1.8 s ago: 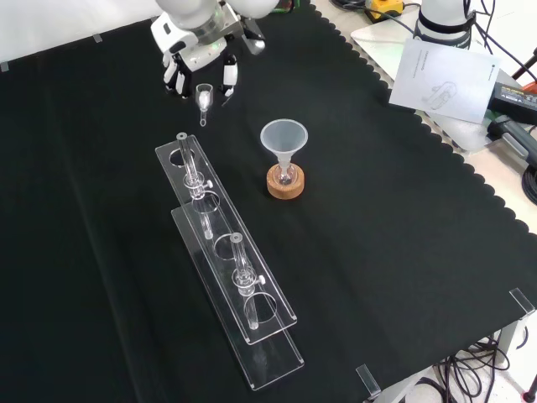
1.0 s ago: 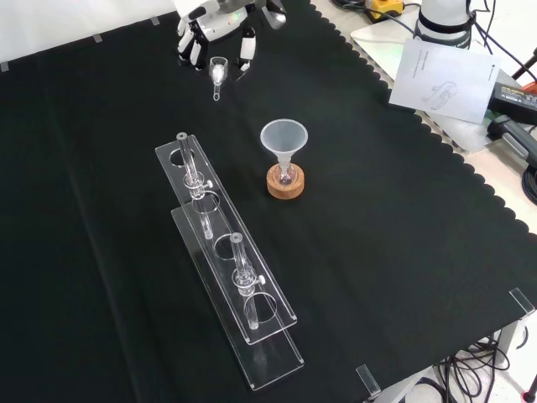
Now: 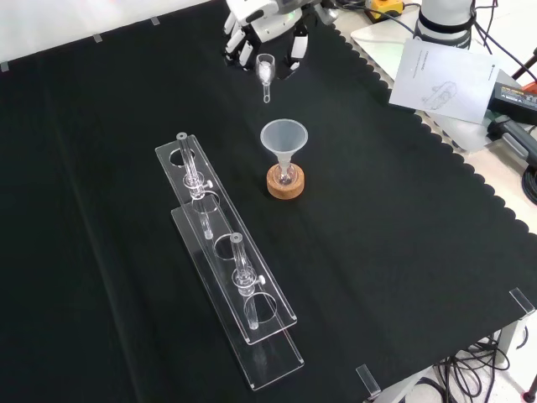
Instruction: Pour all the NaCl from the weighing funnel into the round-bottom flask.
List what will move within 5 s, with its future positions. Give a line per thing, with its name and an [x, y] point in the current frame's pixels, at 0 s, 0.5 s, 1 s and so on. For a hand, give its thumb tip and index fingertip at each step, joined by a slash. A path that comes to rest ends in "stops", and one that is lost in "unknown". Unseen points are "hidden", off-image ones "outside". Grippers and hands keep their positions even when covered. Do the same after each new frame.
glass weighing funnel: [266, 74] [270, 79] [274, 84] [278, 89] [279, 90] [279, 92] [277, 94] stops
five-fingered robot hand: [290, 71]/[247, 68] [294, 76]/[251, 74] [298, 81]/[255, 80] [302, 86]/[259, 86] [303, 87]/[260, 88] [303, 88]/[259, 91] [302, 89]/[256, 93] [300, 90]/[255, 94] stops

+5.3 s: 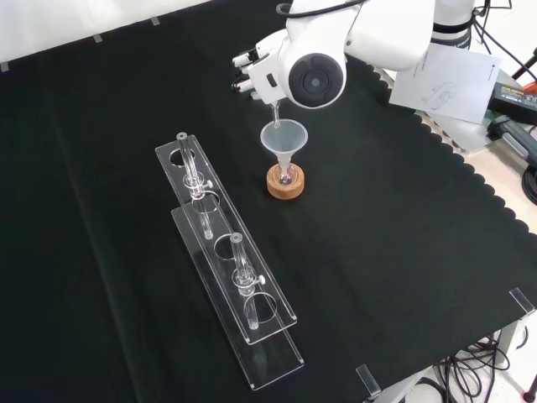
glass weighing funnel: [274, 98] [274, 99] [273, 100] [272, 101] [271, 101] [272, 102] [274, 104] [273, 105] [274, 107] stops
five-fingered robot hand: [299, 93]/[253, 99] [298, 94]/[253, 100] [297, 95]/[252, 100] [296, 96]/[251, 101] [296, 96]/[251, 101] [296, 97]/[252, 102] [297, 99]/[253, 104] [296, 100]/[253, 105] [297, 102]/[255, 107] stops

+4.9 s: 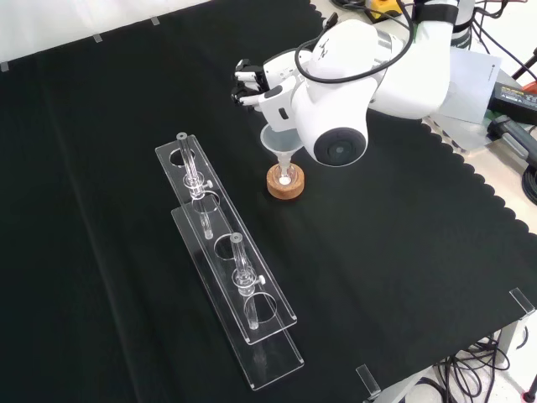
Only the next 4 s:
glass weighing funnel: [275, 110] [276, 111] [277, 113] [275, 110] [271, 102] [268, 96] [264, 91] [249, 74] [249, 74]
five-fingered robot hand: [299, 105]/[257, 110] [299, 106]/[258, 111] [299, 107]/[259, 111] [298, 104]/[257, 109] [295, 97]/[253, 103] [294, 90]/[249, 95] [291, 85]/[244, 87] [275, 73]/[231, 69] [274, 72]/[230, 68]

